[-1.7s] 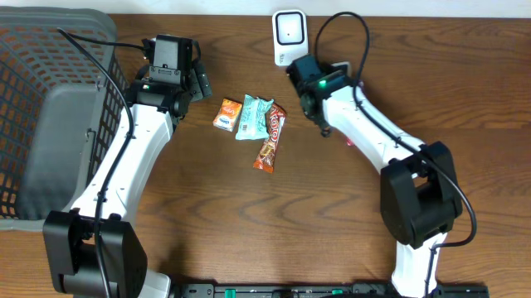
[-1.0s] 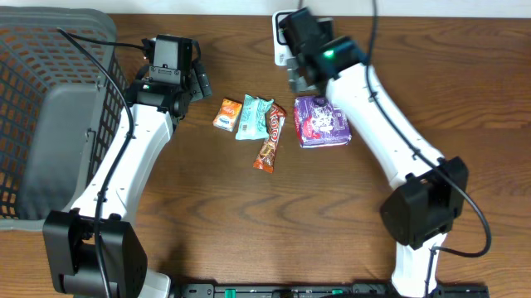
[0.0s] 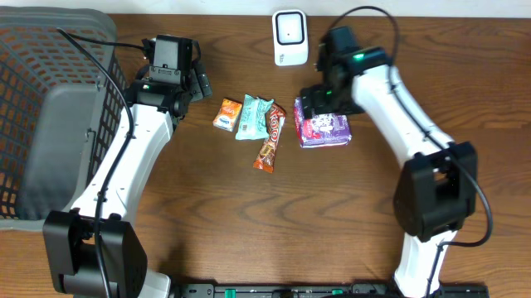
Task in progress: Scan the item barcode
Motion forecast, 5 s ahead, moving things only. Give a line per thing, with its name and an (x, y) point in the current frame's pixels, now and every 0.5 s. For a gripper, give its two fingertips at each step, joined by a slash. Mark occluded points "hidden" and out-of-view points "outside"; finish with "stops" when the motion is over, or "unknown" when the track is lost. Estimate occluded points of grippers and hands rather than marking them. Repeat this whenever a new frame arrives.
purple and pink packet: (322, 121) (323, 119) (325, 118) (326, 117) (327, 116) (328, 115) (336, 116) (347, 118) (344, 119) (326, 122) (319, 51)
robot's right gripper: (305, 112)/(342, 108) (283, 111)/(318, 103) (302, 127)/(319, 122) (309, 119)/(309, 119) (314, 87)/(314, 87) (324, 109)/(327, 111) (341, 106)/(367, 116) (346, 111)/(377, 118) (345, 117)/(371, 122) (331, 126)/(331, 126) (323, 51)/(323, 51)

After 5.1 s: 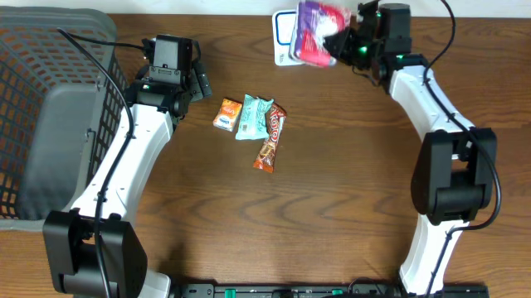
purple and pink packet: (319, 33) (285, 21) (309, 27) (383, 63) (457, 99) (501, 120) stops
red-orange candy bar: (270, 138) (270, 138) (270, 138) (270, 138) (270, 138) (270, 138) (270, 138) (272, 138) (282, 139) (282, 131) (277, 139)
robot's right gripper: (324, 39)/(324, 39) (292, 25)/(293, 25) (319, 35)/(319, 35) (483, 78)/(484, 78) (501, 94)/(513, 122) (442, 42)/(462, 61) (296, 98)/(311, 101) (271, 124)/(286, 125) (273, 137)/(273, 137) (293, 106)/(294, 106) (306, 107)/(306, 108)

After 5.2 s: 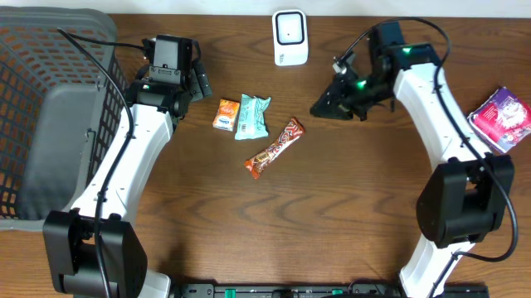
red-orange candy bar: (275, 148) (275, 148) (275, 149) (279, 146) (285, 119) (273, 137) (256, 150) (266, 112) (289, 29) (290, 23) (345, 31)
robot's right gripper: (312, 111)/(314, 113) (267, 120)/(304, 132) (273, 134)/(294, 146) (283, 146)/(283, 146) (280, 111)/(280, 111) (266, 129)/(266, 129) (248, 144)/(248, 144) (261, 106)/(261, 106) (292, 12)/(292, 12) (291, 3)/(291, 3) (359, 10)/(359, 10)

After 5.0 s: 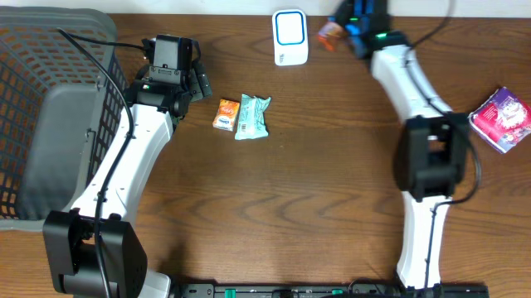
red-orange candy bar: (336, 30) (411, 56) (465, 85) (480, 92) stops
teal packet: (252, 117) (252, 117) (252, 117) (252, 117) (252, 117) (252, 117) (252, 117) (252, 117) (258, 116) (299, 105) (334, 96)
robot's right gripper: (352, 8)/(352, 8) (475, 63)/(475, 63) (504, 73)/(504, 74) (483, 80)/(490, 90) (400, 37)/(420, 58) (268, 88)/(297, 91) (249, 113)/(276, 115) (244, 113)/(263, 116) (253, 120)/(253, 120) (317, 108)/(317, 108) (351, 100)/(351, 100)

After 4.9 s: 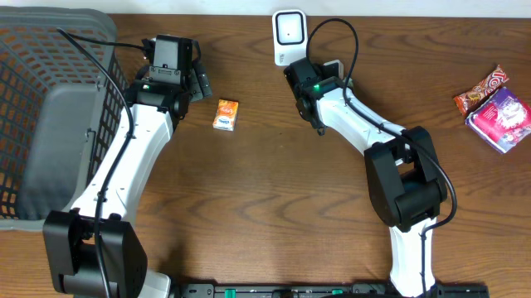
teal packet: (334, 96) hidden (323, 113) (323, 114) (324, 114) (321, 112) (312, 82) (299, 34) (333, 30) (398, 56) (443, 73)
robot's right gripper: (348, 102)/(348, 102) (342, 107)/(342, 107) (282, 123)/(306, 111) (287, 96)/(321, 82) (318, 108)/(340, 102) (315, 113)/(324, 111) (304, 65)/(305, 65) (297, 13)/(298, 14) (298, 14)/(299, 15) (371, 24)/(372, 25) (471, 69)/(473, 70)

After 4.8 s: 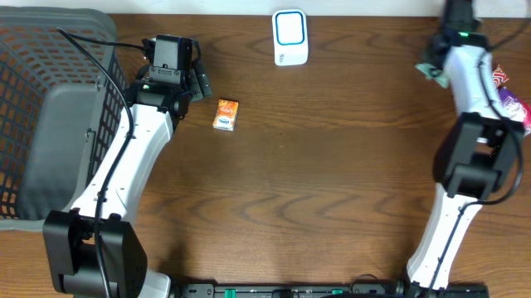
teal packet: (437, 71) (451, 77) (463, 82) stops
small orange tissue pack: (226, 115) (226, 115) (226, 115) (226, 115) (226, 115) (225, 116) (229, 115) (251, 122) (275, 144) (283, 156) hidden
robot's right gripper: (450, 59)/(452, 59) (474, 81)/(486, 88) (467, 35)/(487, 47) (315, 50)/(343, 58) (234, 100)/(254, 105) (226, 112)/(241, 118) (229, 122)/(229, 122) (261, 118)/(261, 118) (286, 156)/(286, 156) (290, 160)/(290, 160) (298, 126)/(298, 126)

